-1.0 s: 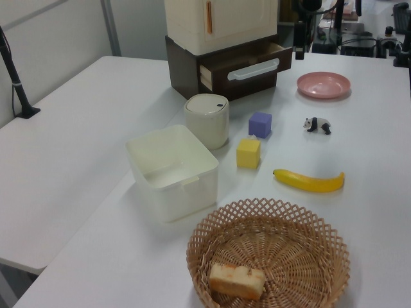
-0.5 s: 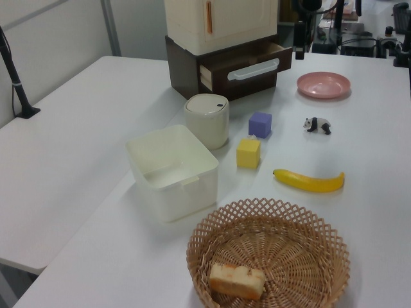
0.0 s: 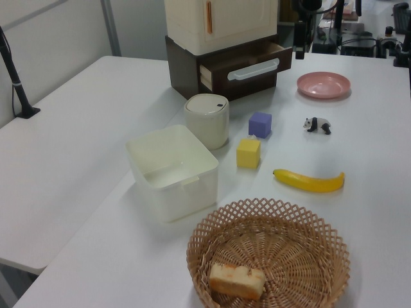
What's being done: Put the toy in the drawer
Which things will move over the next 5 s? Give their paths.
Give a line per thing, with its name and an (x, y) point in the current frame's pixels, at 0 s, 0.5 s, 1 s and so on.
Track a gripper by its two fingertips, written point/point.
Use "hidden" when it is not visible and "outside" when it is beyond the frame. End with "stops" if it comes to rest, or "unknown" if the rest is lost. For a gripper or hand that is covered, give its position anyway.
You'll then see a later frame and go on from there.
toy panda: (317, 125) (317, 125) (317, 125) (317, 125) (317, 125) (317, 125) (317, 121) (306, 87) (297, 58) (287, 50) (271, 53)
gripper: (306, 45)/(300, 58) (309, 41)/(303, 54) (317, 34)/(313, 47) (325, 68)/(322, 81) (325, 107)/(323, 121) (322, 123)/(321, 132) (320, 123)/(319, 129) (311, 91)/(310, 97) (299, 52)/(299, 58) (292, 50)/(292, 57) (274, 50)/(276, 56)

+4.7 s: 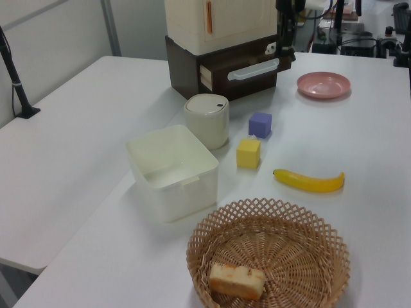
toy panda: (281, 51) (262, 54) (245, 55) (234, 55) (224, 66) stops
gripper: (283, 49)/(283, 56) (265, 53)/(268, 60) (243, 52)/(245, 60) (232, 46)/(235, 55) (229, 41)/(233, 56) (227, 36)/(230, 51) (237, 42)/(238, 56) (260, 50)/(255, 62) (287, 49)/(279, 63) (307, 43)/(299, 56) (308, 45)/(300, 58)

